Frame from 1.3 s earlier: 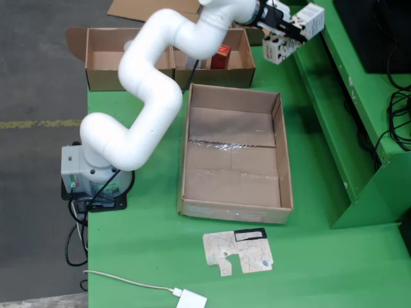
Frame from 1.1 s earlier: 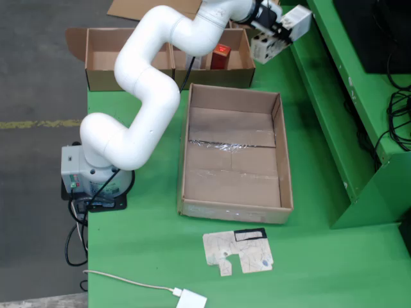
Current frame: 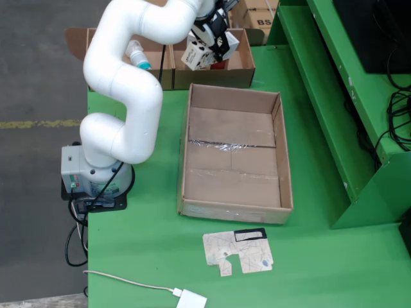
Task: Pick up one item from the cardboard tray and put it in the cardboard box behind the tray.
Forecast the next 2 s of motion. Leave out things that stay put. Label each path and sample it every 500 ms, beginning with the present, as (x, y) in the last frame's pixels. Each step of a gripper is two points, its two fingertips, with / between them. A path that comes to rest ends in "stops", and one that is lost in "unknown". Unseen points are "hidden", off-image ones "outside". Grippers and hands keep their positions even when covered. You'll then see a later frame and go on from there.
white carton with black spots: (210, 51) (200, 57) (188, 64) (180, 67) hidden
long silver-white carton: (198, 49) (198, 49) (198, 49) (198, 49) (212, 48)
black robot gripper: (220, 59)/(208, 45) (211, 65)/(196, 50) (197, 74)/(179, 61) (190, 77)/(168, 70) outside

